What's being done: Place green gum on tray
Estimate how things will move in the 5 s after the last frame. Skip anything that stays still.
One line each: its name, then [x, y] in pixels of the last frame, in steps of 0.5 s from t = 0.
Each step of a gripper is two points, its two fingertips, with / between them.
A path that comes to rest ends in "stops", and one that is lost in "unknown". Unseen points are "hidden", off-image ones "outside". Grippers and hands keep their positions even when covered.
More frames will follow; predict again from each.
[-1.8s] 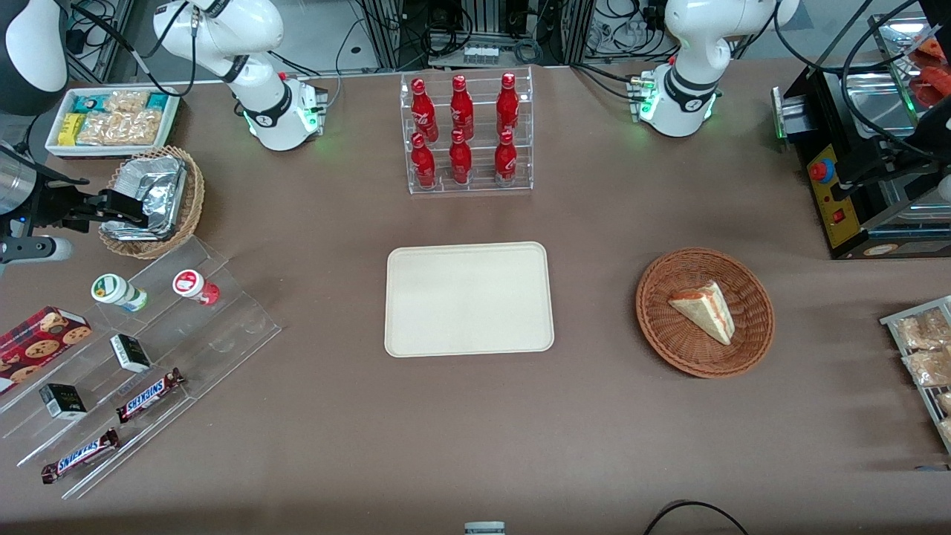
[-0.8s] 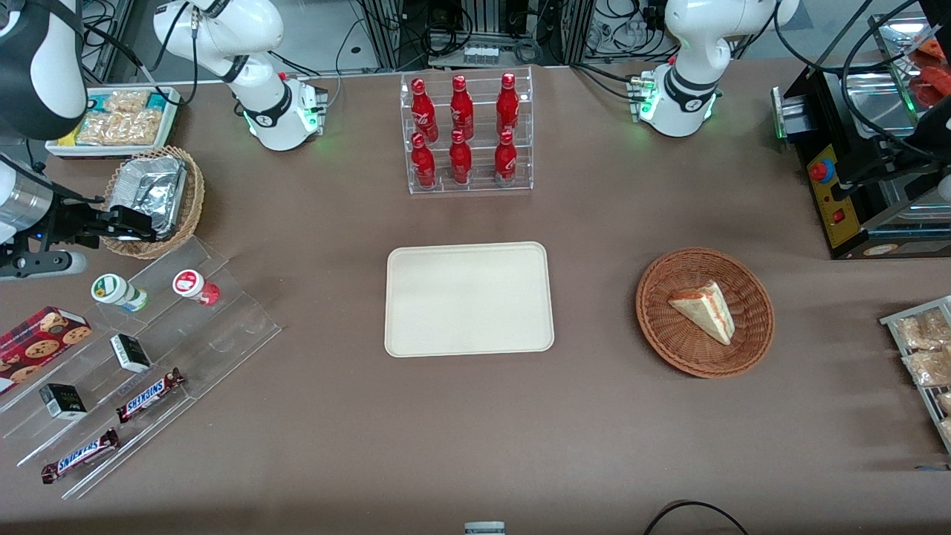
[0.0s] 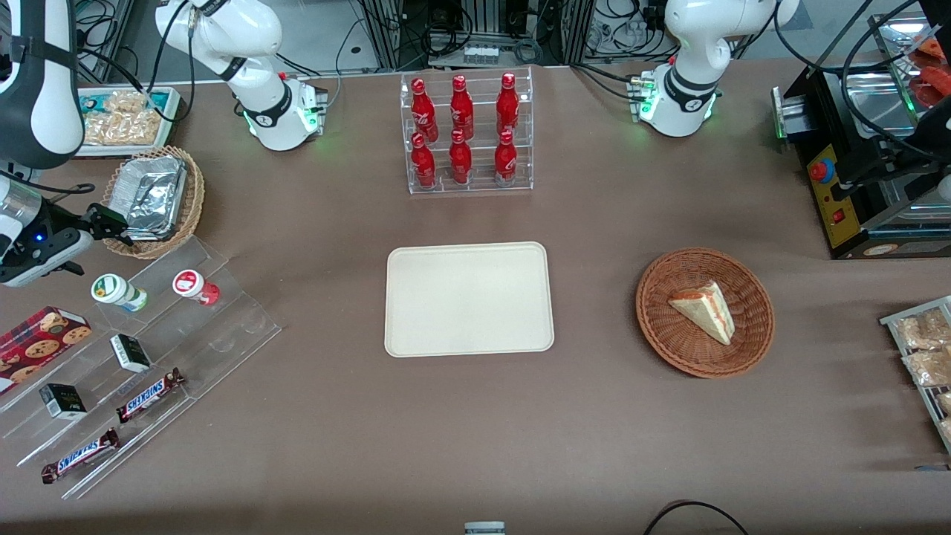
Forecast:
green gum bottle: [117, 291] [117, 291] [117, 291] [117, 291] [117, 291] [118, 291] [132, 291] [202, 287] [274, 283] hidden hidden
gripper: [83, 270]/[129, 244] [82, 286]/[125, 257] [86, 301]/[128, 272] [87, 306]/[129, 276] [90, 308]/[128, 280] [101, 304]/[126, 286] [116, 301]/[140, 283] [185, 293]/[211, 278] [255, 285]/[282, 274] [327, 296]/[353, 289] [388, 299]/[414, 297]

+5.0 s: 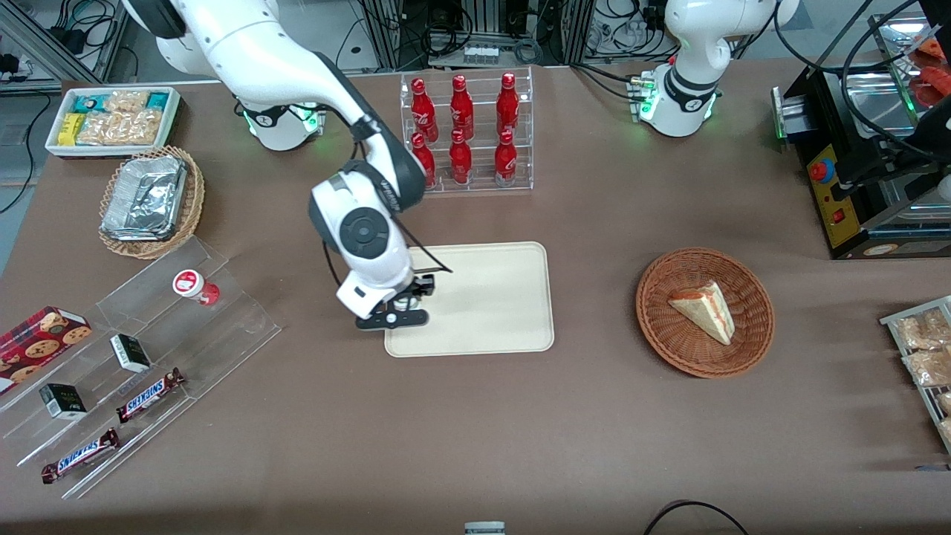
gripper: [393, 299]/[418, 297] [430, 296]/[455, 295] [447, 293]/[471, 294] [449, 295]/[472, 295] [441, 295]/[479, 295] [442, 295]/[481, 295] [438, 295]/[478, 295] [398, 290]/[442, 284] [343, 304]/[389, 293] [258, 314]/[307, 307] [200, 304]/[249, 297]

